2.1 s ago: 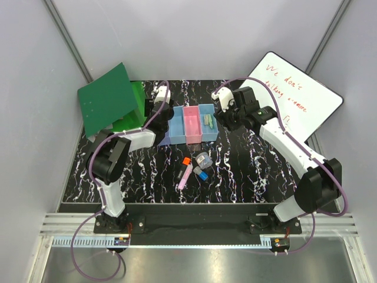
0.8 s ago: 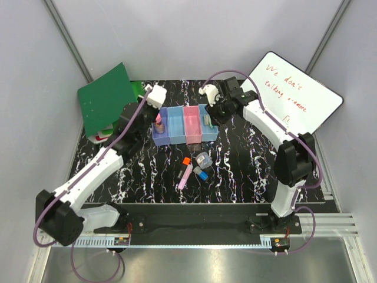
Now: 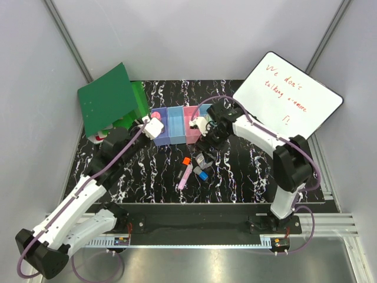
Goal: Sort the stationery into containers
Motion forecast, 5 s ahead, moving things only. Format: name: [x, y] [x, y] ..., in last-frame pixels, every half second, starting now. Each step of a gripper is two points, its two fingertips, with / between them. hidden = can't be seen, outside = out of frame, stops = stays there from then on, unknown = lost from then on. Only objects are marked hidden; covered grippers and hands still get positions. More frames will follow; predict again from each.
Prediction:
clear round jar of paper clips: [204, 160] [205, 160] [206, 160] [206, 159] [206, 159] [206, 160] [206, 159] [206, 156] [204, 145] hidden hidden
robot's left gripper: [147, 121]/[153, 125] [147, 122]/[162, 140] [147, 126]/[161, 145] [148, 127]/[162, 146] [149, 126]/[163, 145] [151, 124]/[165, 143] [152, 126]/[166, 145] [153, 125]/[167, 144] [153, 126]/[167, 144] [156, 130]/[170, 146] [171, 110]/[187, 122]
robot's right gripper: [207, 162]/[214, 149] [198, 164]/[205, 151] [197, 165]/[203, 153] [197, 162]/[204, 151] [202, 160]/[209, 148] [204, 164]/[211, 152] [202, 162]/[207, 155] [203, 158]/[208, 150] [203, 148]/[209, 140] [202, 137]/[208, 128] [211, 134]/[217, 123]

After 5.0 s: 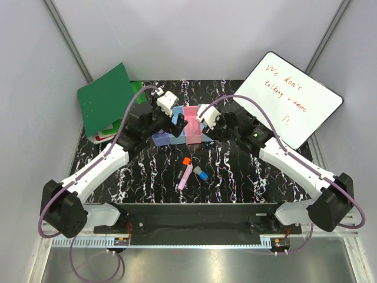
robot's left gripper: [172, 109]/[188, 122] [185, 121]/[196, 132] [189, 114]/[199, 122] [196, 115]/[204, 123] [203, 124]/[208, 133] [203, 128]/[208, 137] [204, 127]/[209, 137] [207, 123]/[213, 132] [209, 122]/[214, 131] [208, 123]/[212, 132] [206, 123]/[209, 131]

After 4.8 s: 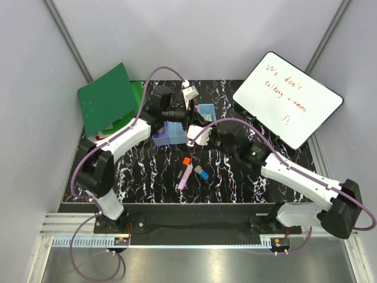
clear round jar of paper clips: hidden hidden hidden hidden hidden [207, 124] [194, 117] [189, 120] hidden hidden hidden
robot's left gripper: [206, 122]/[210, 131] [205, 123]/[209, 131] [204, 122]/[208, 131] [211, 123]/[211, 128] [209, 125]/[210, 130] [203, 126]/[206, 130] [189, 109]/[196, 117] [184, 115]/[190, 123] [188, 113]/[193, 122] [191, 113]/[195, 122] [191, 111]/[195, 122]
robot's right gripper: [208, 135]/[211, 123] [208, 135]/[211, 124] [208, 134]/[212, 123] [209, 134]/[213, 123] [208, 137]/[213, 123] [209, 138]/[216, 118] [213, 138]/[221, 118] [222, 132]/[232, 113] [224, 134]/[235, 116] stops

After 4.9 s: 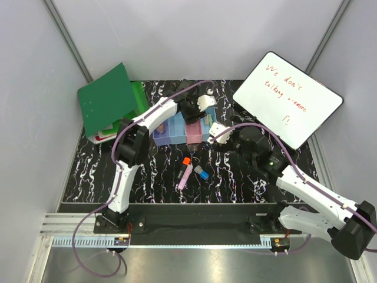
robot's left gripper: [191, 112]/[195, 122] [192, 106]/[198, 121] [183, 96]/[195, 111] [156, 98]/[174, 113] [148, 101]/[168, 117] [148, 101]/[167, 118] [149, 101]/[167, 118] [149, 100]/[167, 116] [149, 101]/[167, 118] [152, 115]/[168, 132] [167, 123]/[180, 139]
robot's right gripper: [226, 135]/[237, 117] [226, 136]/[237, 117] [225, 147]/[235, 127] [215, 170]/[220, 153] [208, 174]/[213, 160] [203, 179]/[206, 169] [202, 182]/[204, 174] [202, 181]/[204, 175] [202, 178]/[204, 174] [208, 163]/[210, 158] [216, 149]/[219, 144]

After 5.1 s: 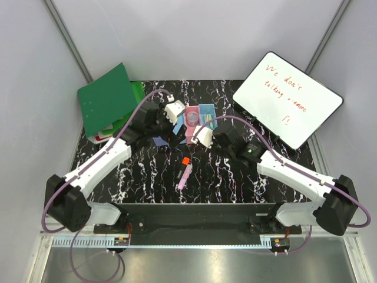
robot's left gripper: [172, 122]/[185, 137] [188, 118]/[200, 131] [195, 116]/[205, 129] [198, 117]/[208, 131] [197, 115]/[208, 129] [196, 113]/[207, 127] [196, 112]/[207, 125] [198, 110]/[208, 124] [199, 111]/[209, 124] [193, 108]/[204, 122] [161, 103]/[177, 118]
robot's right gripper: [217, 146]/[220, 140] [215, 137]/[217, 131] [214, 134]/[216, 128] [214, 133]/[216, 127] [213, 129]/[216, 123] [214, 128]/[216, 123] [214, 127]/[217, 122] [213, 124]/[216, 119] [211, 124]/[214, 118] [210, 123]/[212, 117] [206, 128]/[208, 122]

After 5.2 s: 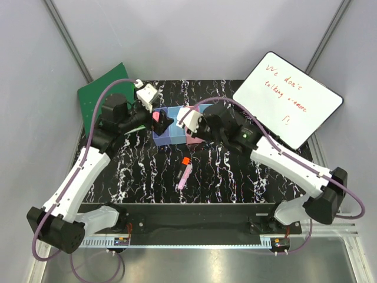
robot's left gripper: [158, 104]/[174, 119] [153, 107]/[169, 123] [150, 107]/[167, 122] [149, 108]/[166, 122] [149, 111]/[166, 125] [149, 111]/[166, 125] [148, 110]/[166, 124] [148, 114]/[165, 128] [162, 139]/[176, 152] [170, 155]/[185, 164] [177, 158]/[192, 166]
robot's right gripper: [198, 129]/[201, 123] [194, 118]/[197, 113] [193, 129]/[196, 125] [196, 128]/[198, 124] [197, 128]/[198, 124] [196, 128]/[197, 124] [194, 129]/[196, 122] [191, 118]/[196, 108] [217, 114]/[225, 103] [221, 107]/[230, 97] [221, 109]/[230, 99]

